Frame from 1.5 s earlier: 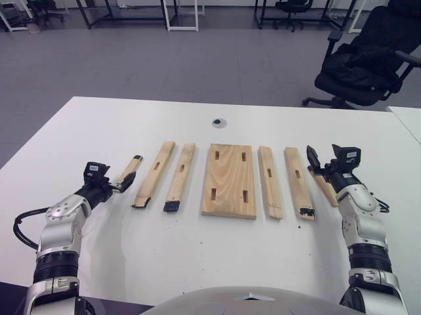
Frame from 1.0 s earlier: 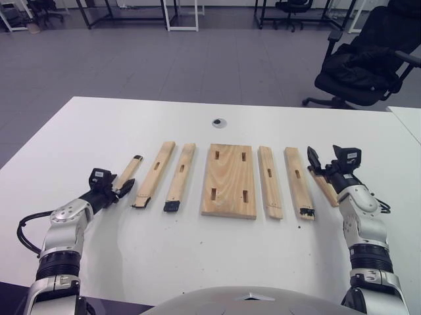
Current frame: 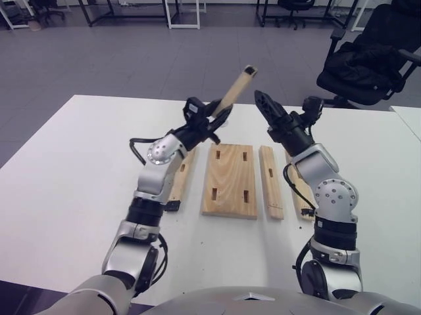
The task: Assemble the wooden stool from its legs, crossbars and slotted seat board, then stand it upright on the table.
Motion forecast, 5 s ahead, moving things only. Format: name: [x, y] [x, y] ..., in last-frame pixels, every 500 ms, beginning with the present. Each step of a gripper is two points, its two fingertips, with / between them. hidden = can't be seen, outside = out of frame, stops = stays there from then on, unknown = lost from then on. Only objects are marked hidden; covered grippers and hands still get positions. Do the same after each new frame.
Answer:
short wooden crossbar: [234, 93] [252, 108] [270, 124] [284, 139] [282, 154] [280, 162] [280, 161] [281, 161] [281, 161] [273, 128] [260, 123]
plain wooden leg: [270, 182] [270, 182] [270, 182] [271, 183] [274, 184] [275, 184] [275, 184] [277, 183] [276, 182] [258, 143] [239, 132]
left gripper: [223, 99]/[233, 105] [223, 105]/[235, 113] [224, 111]/[237, 121] [219, 116]/[234, 128] [195, 117]/[210, 126] [181, 118]/[198, 125] [185, 118]/[202, 125] [187, 117]/[204, 125] [189, 119]/[206, 127] [210, 102]/[219, 102] [218, 98]/[226, 97]
right gripper: [256, 91]/[264, 94] [266, 102]/[274, 105] [277, 113]/[284, 116] [285, 125]/[291, 128] [280, 142]/[288, 144] [274, 158]/[283, 159] [268, 168]/[281, 167] [265, 174]/[283, 169] [267, 183]/[284, 177] [254, 151]/[270, 143] [238, 145]/[255, 134]

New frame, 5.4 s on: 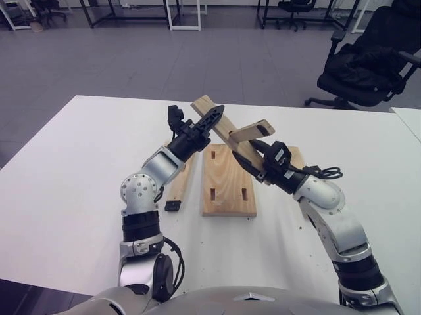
short wooden crossbar: [251, 132] [196, 138] [185, 157] [194, 155] [205, 170] [215, 178] [224, 175] [230, 172] [255, 129] [254, 68] [239, 74]
slotted wooden seat board: [228, 180] [228, 180] [221, 180] [218, 178] [217, 179] [222, 178] [231, 173] [237, 169] [241, 165] stops
plain wooden leg: [233, 140] [171, 147] [161, 169] [166, 159] [175, 155] [187, 153] [198, 149] [207, 145] [212, 142] stops
left gripper: [216, 107]/[224, 105] [152, 123]/[159, 119] [140, 147]/[147, 144] [146, 135]/[158, 132] [161, 134]/[176, 131] [176, 134]/[193, 132] [190, 131]/[205, 128] [200, 127]/[214, 124] [201, 121]/[225, 123] [193, 55]/[224, 46] [210, 71]/[237, 57]
right gripper: [232, 151]/[250, 140] [259, 179]/[276, 159] [246, 209]/[258, 186] [238, 214]/[249, 189] [238, 211]/[251, 188] [237, 200]/[249, 182] [232, 188]/[240, 175] [227, 177]/[234, 169] [251, 131]/[257, 125] [251, 57]/[251, 72] [240, 63]/[237, 76]

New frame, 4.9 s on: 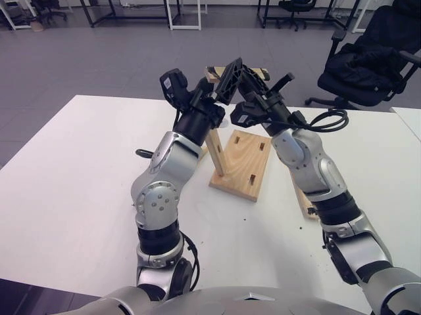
short wooden crossbar: [237, 74] [245, 72] [237, 62] [236, 83] [235, 105] [204, 105] [154, 127] [172, 151] [172, 150] [173, 152] [180, 153]
left gripper: [210, 74]/[241, 58] [212, 58]/[221, 54] [204, 54]/[212, 52] [215, 65]/[223, 66] [228, 73]/[235, 77] [201, 64]/[208, 67] [142, 96]/[147, 97] [164, 127]/[169, 129] [164, 127]/[168, 128] [165, 129]/[170, 130] [179, 134]/[184, 137]
right gripper: [239, 64]/[237, 76] [241, 60]/[240, 75] [239, 60]/[232, 73] [240, 77]/[244, 76] [244, 94]/[260, 80] [263, 103]/[279, 92] [289, 129]/[305, 123] [284, 136]/[298, 130] [279, 137]/[293, 132] [278, 138]/[291, 133] [276, 140]/[290, 134]

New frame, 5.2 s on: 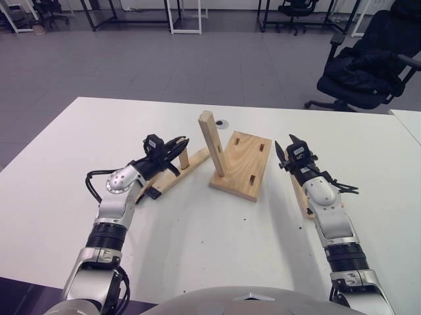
short wooden crossbar: [182, 154] [180, 151] [176, 129] [166, 71] [188, 51] [195, 52] [255, 35] [303, 121] [288, 128] [274, 136] [255, 148]
wooden leg with black taped end: [180, 173] [181, 171] [182, 149] [186, 94] [212, 74] [216, 73] [268, 64] [324, 135] [313, 140] [302, 145] [288, 148]
plain wooden leg: [212, 142] [212, 142] [212, 142] [212, 142] [212, 142] [212, 142] [212, 142] [212, 142] [215, 146] [218, 150] [221, 153]
left gripper: [184, 136]/[189, 139] [175, 162]/[185, 170] [171, 151]/[184, 162] [168, 103]/[184, 112] [189, 84]/[206, 98] [193, 82]/[209, 98] [176, 74]/[195, 95] [189, 154]/[203, 173] [190, 140]/[206, 159] [191, 127]/[209, 146] [186, 110]/[208, 128]
right gripper: [276, 140]/[289, 135] [275, 138]/[290, 132] [270, 111]/[281, 109] [261, 46]/[263, 56] [243, 28]/[248, 49] [239, 33]/[246, 46] [303, 35]/[307, 47] [349, 112]/[352, 118] [335, 115]/[341, 121] [321, 117]/[329, 123] [296, 121]/[310, 125]

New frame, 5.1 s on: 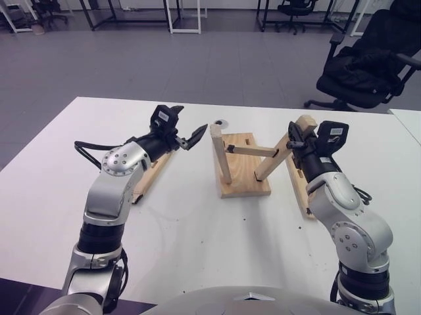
short wooden crossbar: [251, 151] [251, 151] [251, 152] [255, 153] [257, 152] [261, 150] [267, 153] [273, 156] [274, 155] [276, 154] [278, 153]
wooden leg with black taped end: [285, 149] [284, 150] [285, 151] [287, 152] [289, 149] [293, 147] [301, 151] [311, 158] [312, 154] [310, 151] [308, 148]
slotted wooden seat board: [240, 165] [239, 166] [240, 167] [241, 167] [242, 165] [244, 164] [251, 164] [259, 166] [260, 165] stops
plain wooden leg: [221, 154] [220, 154] [222, 156] [224, 154] [227, 154] [232, 154] [237, 154] [241, 153] [243, 152] [246, 152] [249, 152]
left gripper: [184, 106]/[207, 124] [198, 70]/[227, 94] [208, 79]/[231, 108] [210, 75]/[234, 104] [217, 76]/[240, 106] [226, 76]/[248, 108] [232, 75]/[253, 108] [235, 74]/[256, 106] [238, 73]/[259, 106] [241, 74]/[263, 106] [245, 75]/[267, 106]
right gripper: [291, 122]/[306, 126] [289, 123]/[304, 127] [290, 125]/[305, 130] [293, 127]/[308, 132] [285, 122]/[299, 120] [266, 111]/[277, 91] [255, 124]/[257, 97] [254, 154]/[247, 137] [252, 155]/[250, 145] [253, 157]/[252, 146] [254, 160]/[254, 147]

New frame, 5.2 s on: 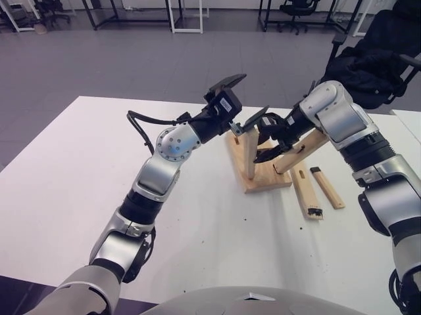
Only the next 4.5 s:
short wooden crossbar: [279, 152] [282, 139] [281, 135] [280, 136] [259, 140] [241, 145] [222, 155] [209, 161] [200, 158] [204, 150]
wooden leg with black taped end: [307, 147] [308, 131] [306, 125] [306, 125] [289, 134] [273, 142] [243, 168] [222, 185] [192, 175] [179, 159]
slotted wooden seat board: [258, 162] [259, 150] [257, 146] [256, 147] [245, 151] [236, 156] [240, 173] [242, 185] [234, 194] [232, 200]
plain wooden leg: [250, 152] [256, 140] [257, 137] [256, 137] [231, 137] [210, 138] [203, 139] [199, 140] [205, 136] [222, 132]
left gripper: [247, 75]/[269, 106] [228, 92]/[251, 117] [223, 104]/[246, 125] [216, 113]/[239, 129] [189, 120]/[218, 127] [171, 120]/[203, 125] [156, 123]/[184, 133] [168, 153]/[187, 172] [175, 147]/[190, 168] [181, 156]/[192, 178]
right gripper: [254, 161]/[255, 147] [268, 111]/[276, 96] [265, 116]/[273, 99] [313, 100]/[329, 87] [309, 102]/[331, 94] [282, 123]/[304, 115] [275, 127]/[291, 115] [274, 152]/[282, 140] [283, 171]/[288, 156] [272, 184]/[274, 169]

